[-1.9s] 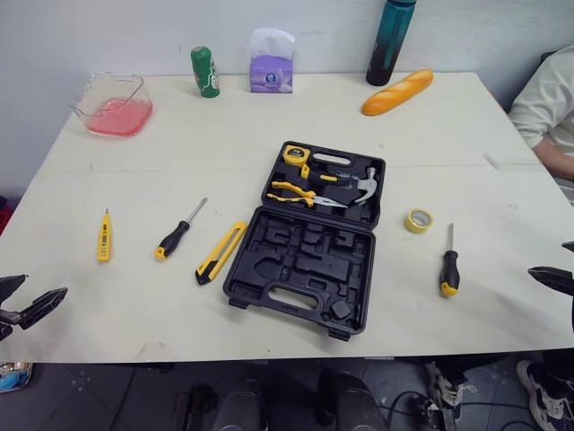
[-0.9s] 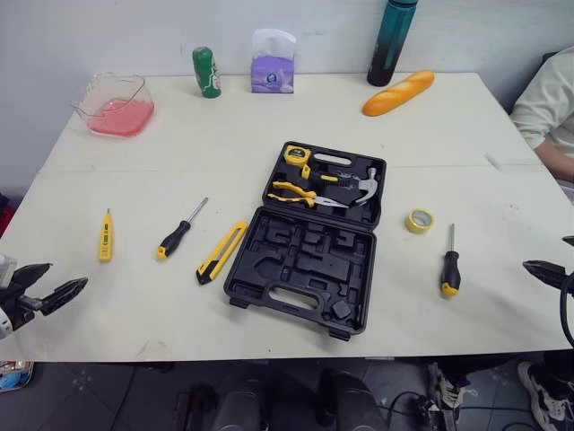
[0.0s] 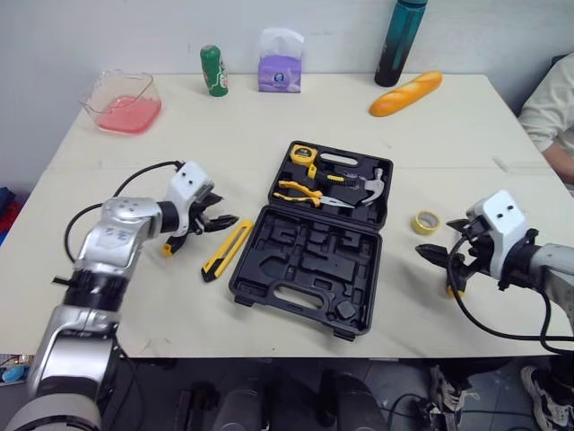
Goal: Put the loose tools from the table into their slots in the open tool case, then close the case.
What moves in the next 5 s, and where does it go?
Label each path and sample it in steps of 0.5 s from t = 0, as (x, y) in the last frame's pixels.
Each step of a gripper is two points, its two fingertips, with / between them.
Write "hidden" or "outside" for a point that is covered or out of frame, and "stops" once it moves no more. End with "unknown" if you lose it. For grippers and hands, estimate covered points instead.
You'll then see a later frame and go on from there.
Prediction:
black tool case: (317, 237) (317, 237) (327, 245) (336, 252) (337, 253) (335, 253) (331, 254) (332, 254) (333, 253) (334, 253) (338, 254)
flathead screwdriver: (187, 228) (187, 228) (187, 228) (187, 228) (188, 228) (187, 229) (181, 231) (225, 231) (268, 231) (307, 233) (321, 241)
left gripper: (223, 198)/(239, 218) (265, 205)/(267, 207) (268, 218)/(269, 222) (271, 231)/(270, 236) (105, 274)/(127, 287) (14, 288)/(53, 298) (145, 233)/(177, 253) (194, 233)/(213, 249) (243, 233)/(250, 244) (286, 234)/(283, 241) (306, 233)/(302, 243)
right gripper: (447, 223)/(415, 248) (397, 228)/(395, 233) (396, 229)/(393, 233) (394, 231)/(391, 234) (542, 258)/(512, 274) (572, 250)/(537, 268) (398, 192)/(381, 233) (395, 204)/(378, 245) (392, 217)/(375, 257) (394, 228)/(376, 268) (409, 235)/(387, 272)

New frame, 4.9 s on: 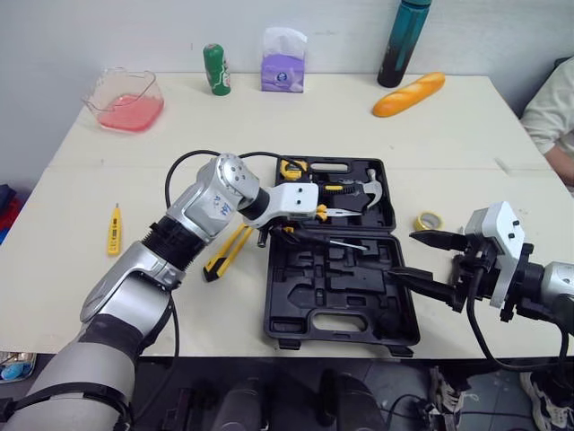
black tool case: (337, 254) (339, 253) (340, 255) (342, 257) (335, 256) (336, 256) (336, 256) (332, 256) (328, 256) (325, 256) (322, 255)
flathead screwdriver: (321, 240) (320, 244) (322, 247) (323, 249) (317, 249) (317, 249) (317, 248) (313, 248) (308, 249) (305, 249) (303, 249)
Phillips screwdriver: (459, 265) (461, 266) (461, 268) (462, 271) (454, 268) (457, 268) (457, 268) (452, 266) (447, 264) (441, 247) (426, 229)
yellow voltage tester pen: (115, 232) (117, 230) (121, 230) (126, 230) (114, 235) (117, 233) (117, 233) hidden (105, 241) hidden hidden
yellow utility knife: (229, 251) (230, 250) (233, 250) (237, 251) (228, 253) (230, 252) (230, 252) (226, 253) (221, 255) (217, 257) (215, 257)
yellow tape roll: (428, 224) (430, 224) (430, 227) (430, 231) (422, 227) (425, 228) (425, 227) (421, 225) (415, 224) (412, 222) (409, 221)
left gripper: (302, 236)/(299, 243) (321, 221)/(316, 240) (325, 230)/(320, 244) (325, 244)/(322, 250) (302, 242)/(299, 254) (101, 269)/(129, 282) (115, 260)/(144, 274) (220, 241)/(233, 275) (308, 230)/(305, 280) (311, 233)/(304, 282) (290, 237)/(285, 284)
right gripper: (409, 234)/(387, 272) (407, 237)/(384, 274) (402, 237)/(379, 274) (395, 238)/(373, 274) (414, 242)/(387, 276) (565, 268)/(526, 286) (536, 256)/(498, 275) (486, 257)/(454, 268) (458, 269)/(431, 274) (458, 261)/(436, 268) (450, 243)/(432, 256)

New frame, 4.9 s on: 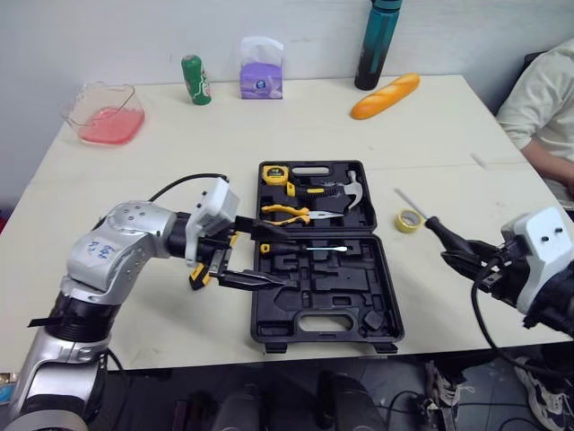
Phillips screwdriver: (435, 225) (388, 243) (342, 261) stops
yellow voltage tester pen: hidden hidden (100, 241) (102, 240) (103, 240) hidden hidden (108, 236) (104, 238) (105, 237) (128, 239)
left gripper: (293, 236)/(287, 284) (278, 239)/(276, 286) (262, 242)/(265, 288) (271, 240)/(274, 288) (278, 240)/(281, 288) (255, 247)/(258, 291) (113, 281)/(126, 306) (11, 299)/(37, 306) (62, 257)/(106, 257) (90, 242)/(124, 242) (123, 244)/(135, 246)
right gripper: (461, 242)/(441, 255) (407, 248)/(396, 261) (352, 255)/(351, 268) (351, 242)/(352, 281) (335, 251)/(334, 257) (357, 257)/(353, 264) (465, 251)/(443, 265) (532, 239)/(499, 260) (425, 206)/(406, 241) (304, 203)/(303, 255) (304, 210)/(301, 261)

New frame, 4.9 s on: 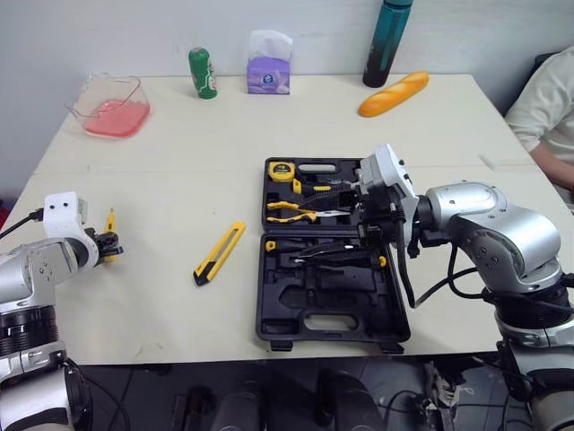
yellow voltage tester pen: (110, 237) (197, 249) (283, 261) (306, 270) (312, 268) (305, 268) (306, 271) (311, 272) stops
yellow utility knife: (219, 254) (221, 253) (222, 252) (225, 251) (223, 251) (224, 251) (225, 251) (230, 249) stops
left gripper: (106, 242)/(119, 243) (192, 249)/(199, 256) (278, 256)/(278, 268) (302, 263)/(297, 274) (307, 261)/(303, 273) (304, 258)/(299, 271) (316, 251)/(310, 269) (314, 266)/(311, 272) stops
right gripper: (299, 206)/(297, 257) (327, 228)/(319, 277) (355, 251)/(341, 297) (374, 261)/(362, 303) (386, 263)/(366, 304) (382, 257)/(363, 298) (381, 258)/(363, 300) (382, 257)/(362, 300) (381, 257)/(362, 298) (381, 259)/(362, 299) (380, 262)/(363, 303)

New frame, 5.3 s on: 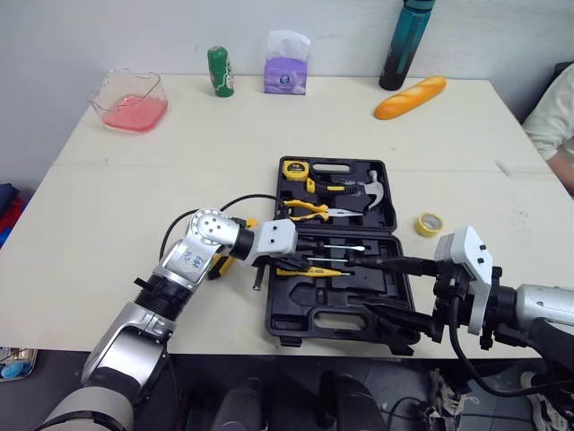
yellow utility knife: (231, 249) (233, 248) (230, 250) (226, 252) (223, 254) (218, 253) (225, 256) (272, 272) (318, 289) (338, 297) (340, 298)
yellow tape roll: (429, 224) (430, 225) (426, 224) (422, 223) (418, 223) (417, 222) (417, 222) (423, 223) (428, 225) (432, 226) (433, 227)
left gripper: (311, 265)/(309, 270) (314, 262)/(310, 268) (259, 257)/(267, 267) (205, 251)/(224, 266) (166, 248)/(193, 266) (188, 251)/(207, 266) (215, 257)/(227, 269) (260, 269)/(266, 283) (306, 281)/(305, 297) (329, 286)/(325, 301) (335, 287)/(331, 298)
right gripper: (380, 262)/(363, 304) (381, 261)/(363, 300) (420, 254)/(399, 290) (459, 247)/(435, 280) (475, 241)/(451, 274) (403, 240)/(388, 284) (351, 244)/(343, 295) (380, 265)/(366, 312) (410, 286)/(390, 329) (419, 292)/(399, 334) (415, 288)/(398, 331)

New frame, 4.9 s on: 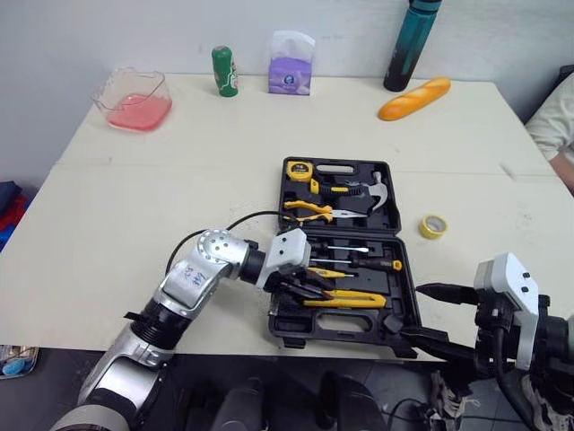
black tool case: (342, 253) (340, 255) (338, 256) (335, 256) (331, 256) (328, 255) (329, 254) (331, 254) (333, 253) stops
flathead screwdriver: (323, 247) (322, 248) (320, 249) (316, 249) (312, 248) (308, 247) (309, 246) (310, 246) (314, 245) (316, 246) (318, 247)
Phillips screwdriver: (357, 263) (355, 264) (353, 265) (349, 264) (345, 262) (342, 260) (343, 260) (345, 260) (348, 260) (351, 262) (352, 263)
yellow voltage tester pen: (316, 273) (315, 273) (313, 274) (308, 274) (304, 274) (300, 274) (301, 273) (302, 273) (305, 272) stops
yellow utility knife: (340, 298) (338, 299) (335, 299) (331, 299) (328, 299) (326, 298) (327, 298) (328, 297) (330, 297) stops
yellow tape roll: (433, 226) (431, 228) (427, 229) (422, 226) (418, 223) (414, 219) (415, 221) (404, 250) (387, 301) (389, 318) (389, 323)
left gripper: (335, 286)/(332, 298) (332, 291)/(329, 300) (304, 282)/(305, 293) (196, 241)/(215, 268) (202, 215)/(219, 248) (300, 184)/(307, 231) (309, 186)/(315, 234) (312, 219)/(311, 271) (313, 272)/(302, 329) (318, 276)/(307, 334) (323, 273)/(312, 330)
right gripper: (415, 288)/(398, 331) (416, 286)/(399, 328) (441, 283)/(420, 322) (533, 273)/(500, 298) (512, 239)/(486, 265) (422, 212)/(413, 243) (418, 215)/(412, 237) (404, 247)/(397, 264) (389, 301)/(379, 320) (388, 313)/(379, 332) (378, 301)/(374, 322)

